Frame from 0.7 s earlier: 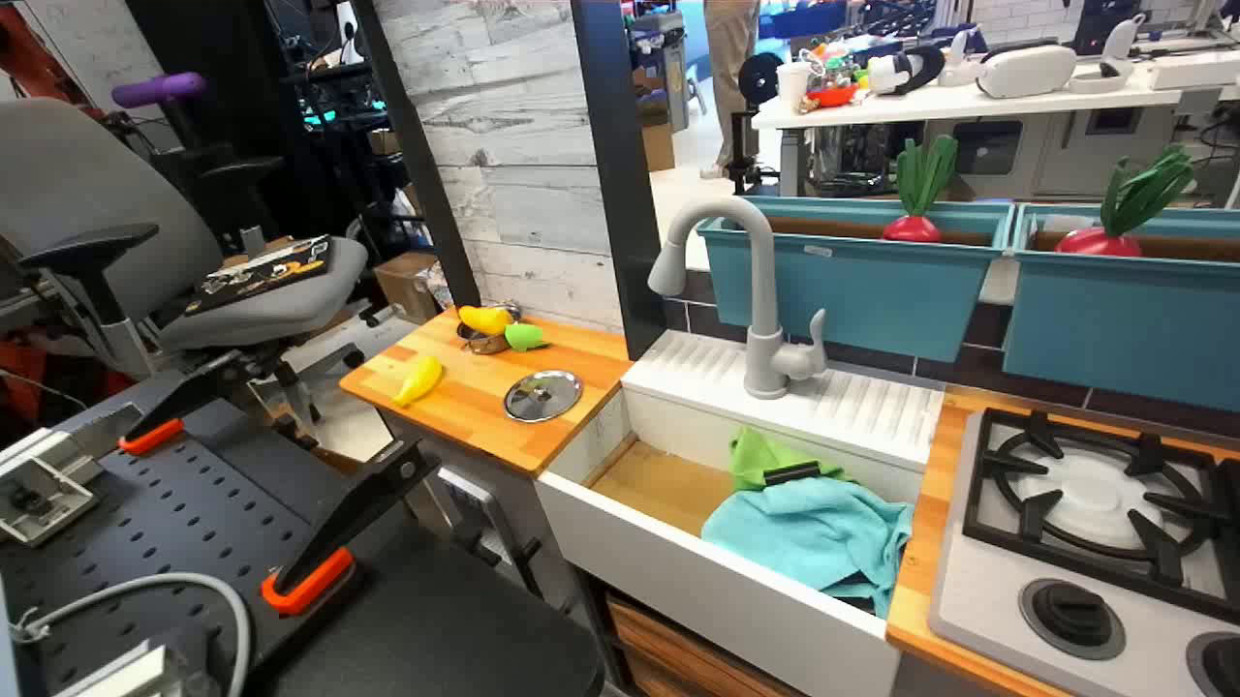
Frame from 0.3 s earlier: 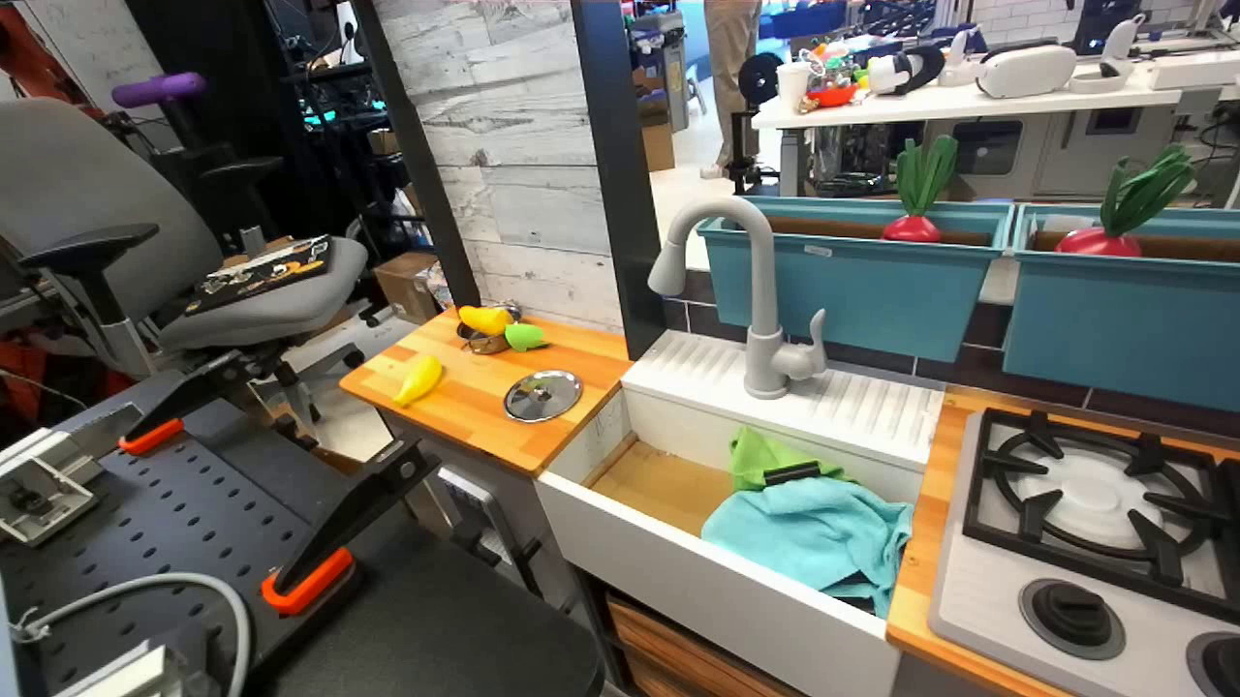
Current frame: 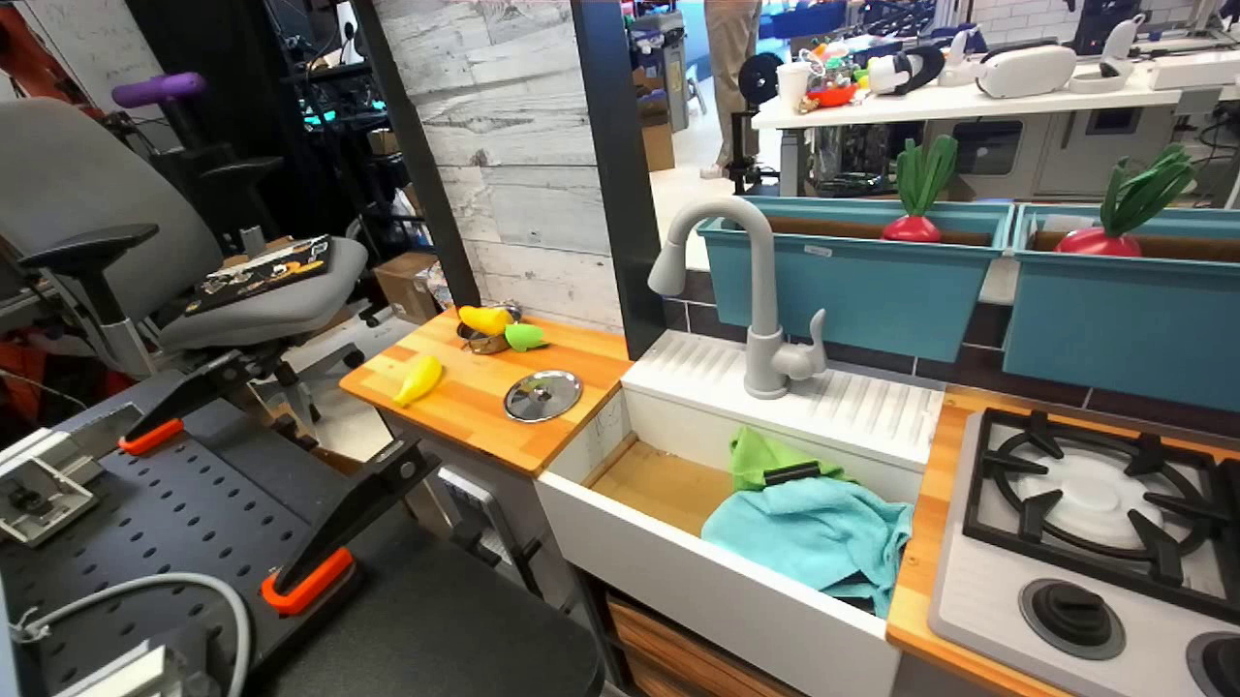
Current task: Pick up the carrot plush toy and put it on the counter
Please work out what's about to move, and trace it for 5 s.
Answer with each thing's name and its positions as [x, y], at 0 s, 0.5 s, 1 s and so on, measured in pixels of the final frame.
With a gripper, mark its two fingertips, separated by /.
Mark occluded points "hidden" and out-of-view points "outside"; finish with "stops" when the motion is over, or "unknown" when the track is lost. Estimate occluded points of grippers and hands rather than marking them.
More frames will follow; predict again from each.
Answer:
orange carrot plush toy: [500, 327] [500, 327] [500, 327] [500, 327] [500, 327] [500, 327] [501, 326] [494, 323] [470, 316] [453, 325] [462, 365]
gripper: outside outside [272, 196]/[272, 159] [394, 247]/[399, 207] [450, 284]/[459, 244] [477, 310]/[488, 271] [489, 327]/[499, 294] [501, 323]/[504, 312] [471, 308]/[472, 306] [449, 309]/[449, 305] [465, 362]/[465, 358]

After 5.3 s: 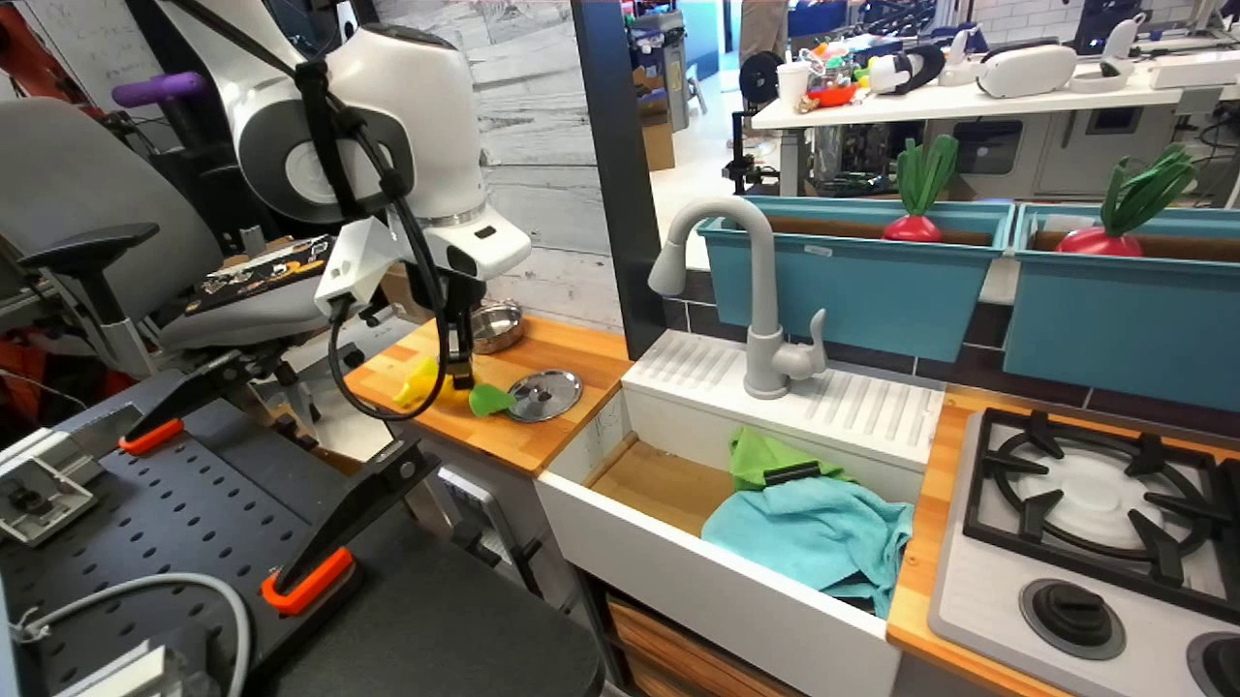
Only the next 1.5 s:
gripper: [463, 387]/[463, 383] [466, 402]/[465, 379] [468, 394]/[466, 348] [414, 332]/[405, 287]

